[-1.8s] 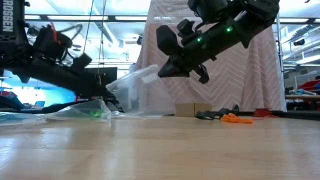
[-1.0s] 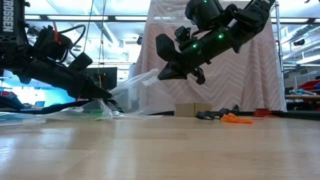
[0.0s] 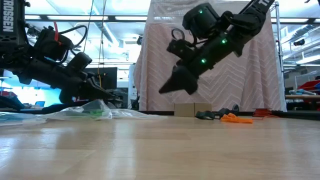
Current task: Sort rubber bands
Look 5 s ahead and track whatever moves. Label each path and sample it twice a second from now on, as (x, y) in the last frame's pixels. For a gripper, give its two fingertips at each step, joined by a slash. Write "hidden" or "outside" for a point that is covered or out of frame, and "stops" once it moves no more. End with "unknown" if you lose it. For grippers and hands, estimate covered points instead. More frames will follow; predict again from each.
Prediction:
empty clear zipper bag: (134, 114) (133, 114) (132, 114) (130, 114) (127, 115) (125, 116) (125, 116) (125, 116) (128, 116) (131, 116) (134, 116)
clear bag with green rubber bands: (81, 112) (82, 112) (83, 112) (76, 112) (67, 113) (58, 114) stops
robot's left gripper: (110, 97)/(110, 98) (106, 102)/(104, 108) (112, 101)/(108, 110) (120, 70)/(121, 77) (118, 94)/(120, 100) (107, 77)/(109, 86) (104, 78)/(102, 87) (111, 95)/(108, 104) (115, 103)/(110, 111) (137, 94)/(134, 102) (128, 90)/(123, 97)
robot's right gripper: (160, 91)/(160, 90) (164, 97)/(167, 91) (163, 96)/(167, 91) (161, 89)/(167, 86) (158, 86)/(164, 84) (157, 86)/(162, 85) (156, 109)/(157, 103) (161, 109)/(160, 102) (165, 113)/(162, 106) (163, 112)/(162, 105) (166, 113)/(165, 106)

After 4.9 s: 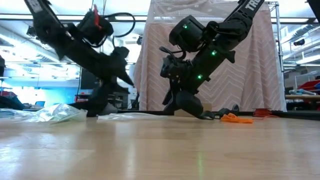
empty clear zipper bag: (134, 116) (134, 116) (135, 116) (136, 116) (142, 116) (148, 115) (154, 115) (158, 113) (156, 104) (134, 97) (102, 94)
clear bag with green rubber bands: (58, 114) (58, 114) (59, 114) (62, 115) (70, 115) (78, 115) (85, 115) (90, 114) (92, 115) (94, 116) (95, 116)
robot's left gripper: (133, 85)/(130, 93) (118, 85)/(112, 90) (112, 106)/(102, 113) (119, 113)/(110, 120) (128, 109)/(119, 116) (131, 113)/(122, 121) (140, 112)/(133, 120) (141, 114)/(141, 115) (136, 94)/(136, 94) (126, 62)/(126, 62) (125, 45)/(125, 45)
robot's right gripper: (164, 112)/(164, 104) (168, 117)/(167, 110) (166, 116)/(166, 110) (164, 116)/(164, 110) (162, 115)/(162, 110) (162, 115)/(162, 110) (163, 114)/(164, 112) (162, 113)/(163, 111) (170, 93)/(170, 91) (178, 79)/(180, 78) (172, 71)/(174, 72)

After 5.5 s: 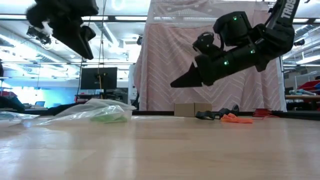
robot's left gripper: (92, 60)/(88, 59) (88, 83)/(84, 84) (85, 88)/(82, 91) (91, 91)/(89, 96) (88, 97)/(86, 101) (68, 77)/(67, 79) (40, 77)/(38, 77) (60, 79)/(58, 82) (74, 73)/(69, 79) (87, 84)/(84, 91) (89, 92)/(86, 101)

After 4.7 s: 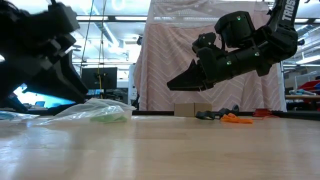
empty clear zipper bag: (98, 107) (98, 107) (98, 107) (103, 101) (111, 79) (112, 42) (100, 50) (90, 51) (80, 45) (77, 39) (87, 39)
robot's left gripper: (86, 93)/(83, 101) (89, 93)/(87, 101) (93, 102)/(92, 111) (98, 104)/(98, 104) (104, 51)/(104, 51) (95, 1)/(95, 1) (71, 14)/(71, 14) (54, 18)/(54, 18) (43, 7)/(43, 7) outside outside
robot's right gripper: (168, 85)/(170, 88) (168, 87)/(170, 90) (169, 88)/(171, 90) (169, 88)/(170, 90) (164, 68)/(165, 70) (162, 50)/(164, 52) (155, 34)/(157, 37) (135, 27)/(138, 31) (133, 12)/(133, 19) (132, 2)/(133, 10) outside

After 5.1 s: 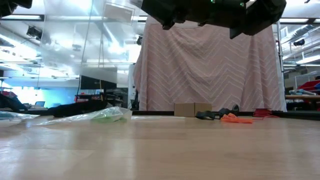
empty clear zipper bag: (88, 36) (79, 17) (80, 24) (86, 29) (96, 31) (98, 34) (99, 39) (108, 39) (118, 41) (120, 44) (123, 46)
robot's left gripper: outside outside outside outside (56, 2)/(56, 2) (56, 5)/(56, 5) (59, 7)/(59, 7) (73, 12)/(73, 12) (86, 19)/(86, 18) (104, 26)/(104, 26) (124, 24)/(124, 24)
robot's right gripper: outside outside outside/(132, 6) outside/(133, 5) outside/(134, 2) outside/(134, 3) (132, 8)/(132, 9) (132, 10)/(132, 10) (132, 17)/(132, 17) (133, 20)/(133, 20) (133, 25)/(133, 25)

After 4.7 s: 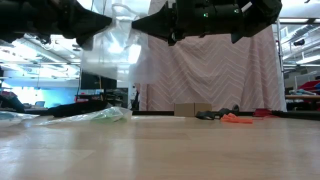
empty clear zipper bag: (119, 46) (125, 47) (129, 49) (131, 52) (132, 55) (131, 62) (128, 71) (129, 77) (137, 72) stops
robot's left gripper: (114, 22)/(114, 22) (128, 18)/(128, 17) (140, 12)/(140, 12) (143, 16)/(143, 16) (127, 34)/(127, 34) (119, 39)/(119, 39) (109, 49)/(109, 49) (105, 52)/(105, 52) (107, 48)/(107, 48) (109, 49)/(109, 49) (109, 50)/(109, 50)
robot's right gripper: (133, 25)/(133, 25) (133, 26)/(133, 26) (126, 24)/(126, 24) (127, 30)/(127, 30) (129, 38)/(129, 38) (133, 47)/(133, 47) (134, 51)/(136, 53) (147, 68)/(150, 68) (210, 80)/(211, 78) (204, 94)/(207, 92) (200, 114)/(205, 113)

